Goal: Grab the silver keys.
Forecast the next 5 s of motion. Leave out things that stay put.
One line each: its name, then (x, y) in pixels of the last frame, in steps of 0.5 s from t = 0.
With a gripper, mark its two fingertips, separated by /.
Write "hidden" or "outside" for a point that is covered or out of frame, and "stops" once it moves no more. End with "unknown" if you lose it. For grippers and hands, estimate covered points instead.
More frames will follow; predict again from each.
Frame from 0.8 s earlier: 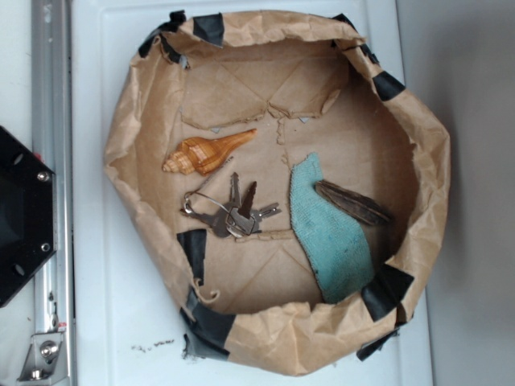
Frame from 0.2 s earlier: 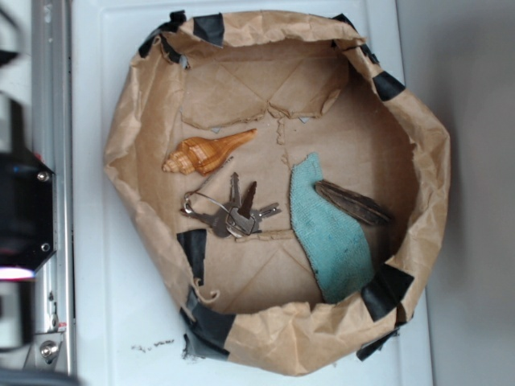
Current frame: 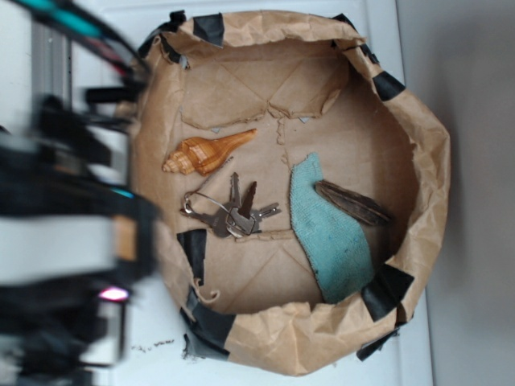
robot's right gripper: (111, 186)/(104, 305) (255, 161)/(218, 252) (273, 138)/(235, 216) (272, 130)/(242, 202) (271, 130)/(242, 202) (261, 143)/(230, 214) (245, 163)/(212, 232) (234, 170)/(201, 236) (236, 186)/(209, 237) (226, 204)/(214, 225) (222, 204)/(214, 220)

